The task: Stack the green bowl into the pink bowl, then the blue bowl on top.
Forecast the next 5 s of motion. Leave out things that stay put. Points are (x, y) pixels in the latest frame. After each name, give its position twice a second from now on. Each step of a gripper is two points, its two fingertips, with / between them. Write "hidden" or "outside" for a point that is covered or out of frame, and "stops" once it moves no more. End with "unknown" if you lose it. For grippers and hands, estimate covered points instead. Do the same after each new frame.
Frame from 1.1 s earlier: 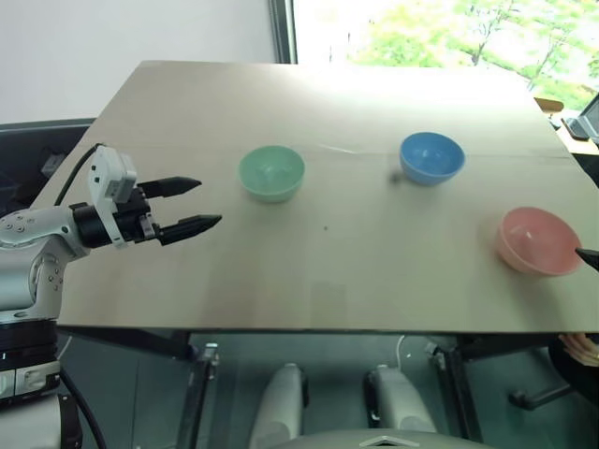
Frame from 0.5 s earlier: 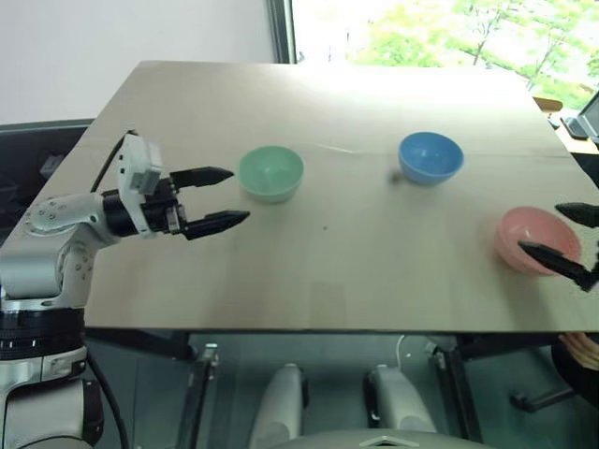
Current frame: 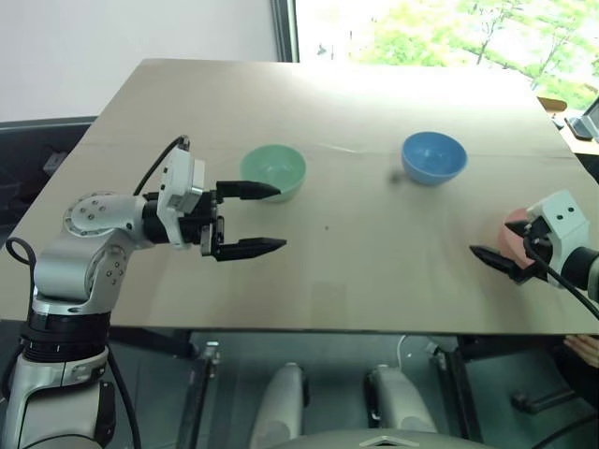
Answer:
pink bowl: (539, 241) (534, 238) (527, 234) (398, 211) (374, 201) (379, 201) stops
green bowl: (271, 173) (271, 173) (271, 173) (271, 173) (271, 173) (272, 172) (282, 167) (323, 158) (373, 192) (377, 196) (376, 196)
left gripper: (281, 192)/(287, 242) (286, 196)/(289, 248) (291, 201)/(292, 254) (276, 186)/(285, 236) (264, 183)/(279, 226) (261, 178)/(274, 205) (288, 189)/(293, 202) (324, 178)/(328, 192) (369, 171)/(362, 209) (328, 163)/(333, 207) (284, 180)/(297, 226)
right gripper: (504, 224)/(469, 247) (502, 229)/(480, 244) (499, 239)/(493, 242) (383, 229)/(377, 239) (370, 202)/(355, 232) (394, 168)/(369, 205) (411, 162)/(381, 200) (433, 175)/(399, 211) (457, 178)/(418, 213) (469, 170)/(438, 203) (454, 158)/(431, 190)

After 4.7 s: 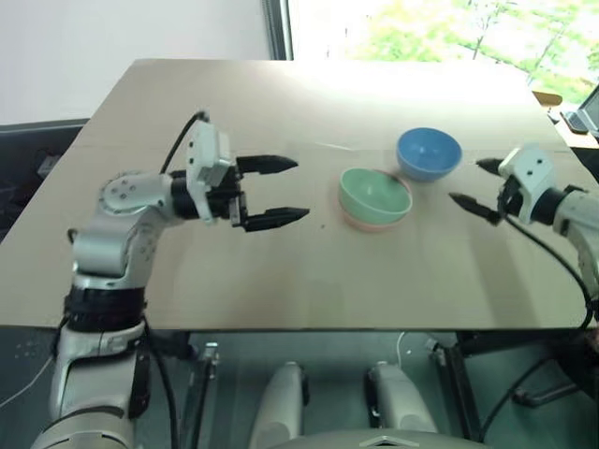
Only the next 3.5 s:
blue bowl: (432, 158) (432, 158) (443, 153) (434, 122) (419, 116) (399, 142) (393, 159) (384, 188)
left gripper: (299, 164)/(310, 210) (274, 191)/(288, 236) (272, 193)/(289, 238) (272, 184)/(290, 228) (267, 178)/(288, 220) (261, 178)/(285, 218) (262, 181)/(285, 220) (265, 181)/(287, 221)
right gripper: (475, 162)/(448, 194) (439, 155)/(420, 187) (429, 174)/(425, 179) (425, 148)/(420, 154) (415, 145)/(410, 152) (401, 170)/(397, 179) (398, 185)/(394, 195) (402, 152)/(389, 199)

